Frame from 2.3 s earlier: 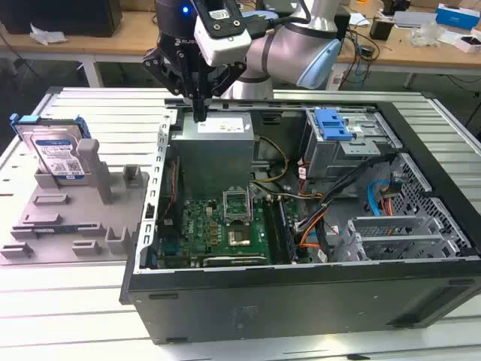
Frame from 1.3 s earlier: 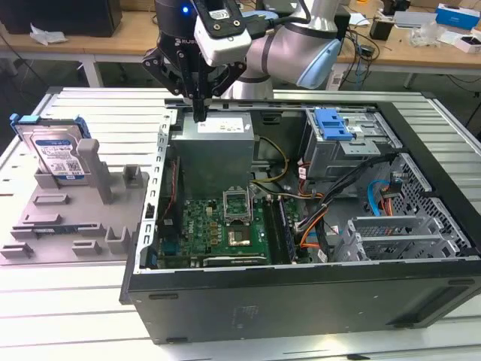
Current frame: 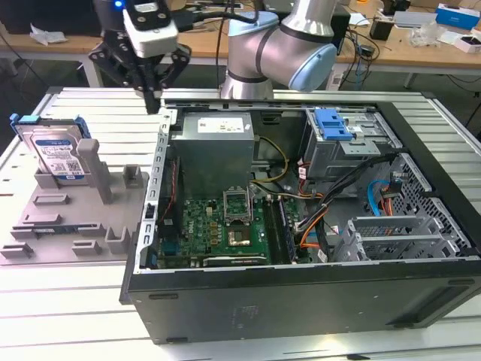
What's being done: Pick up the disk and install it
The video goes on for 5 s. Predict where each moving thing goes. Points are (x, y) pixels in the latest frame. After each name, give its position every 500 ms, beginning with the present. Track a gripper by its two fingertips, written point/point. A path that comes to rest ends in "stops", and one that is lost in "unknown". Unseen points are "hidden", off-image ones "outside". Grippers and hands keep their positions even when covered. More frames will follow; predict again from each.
gripper: (151, 109)/(150, 109) (133, 108)/(132, 108) (116, 106)/(116, 106) (104, 104)/(103, 104) (80, 104)/(80, 104) (68, 102)/(68, 102) (62, 100)/(61, 100) stops

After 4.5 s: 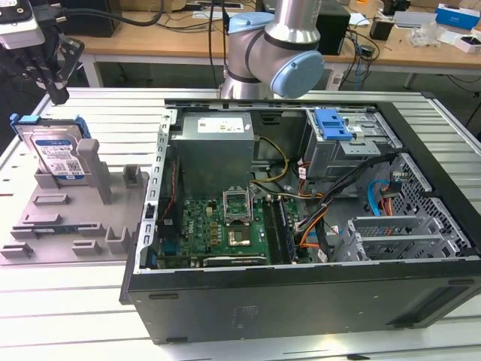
gripper: (61, 100)/(61, 100) (61, 100)/(60, 100) (60, 100)/(60, 100) (59, 100)/(59, 100) (59, 100)/(58, 100) (58, 101)/(57, 101) (64, 99)/(50, 104) (68, 97)/(44, 106) (67, 97)/(44, 108) (65, 98)/(45, 110) (64, 99)/(47, 111)

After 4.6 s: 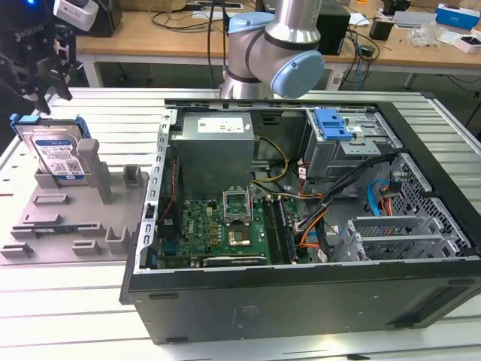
gripper: (65, 98)/(45, 110) (64, 99)/(47, 112) (65, 99)/(50, 111) (65, 98)/(52, 111) (65, 98)/(52, 111) (65, 97)/(53, 110) (66, 98)/(56, 111) (69, 96)/(59, 108) (69, 96)/(59, 109) (66, 96)/(56, 109) (57, 97)/(46, 110)

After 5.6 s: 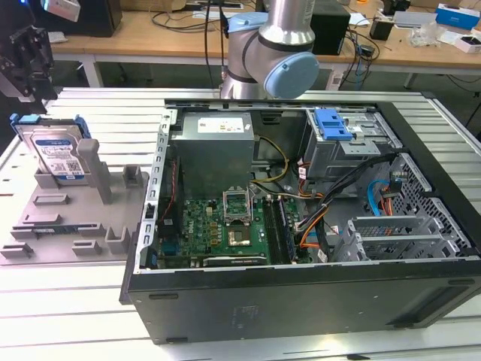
gripper: (50, 99)/(40, 112) (43, 101)/(33, 114) (38, 103)/(28, 116) (36, 106)/(26, 119) (35, 109)/(25, 123) (35, 111)/(26, 125) (37, 115)/(27, 128) (38, 117)/(28, 131) (39, 119)/(29, 133) (39, 121)/(30, 135) (40, 123)/(31, 137)

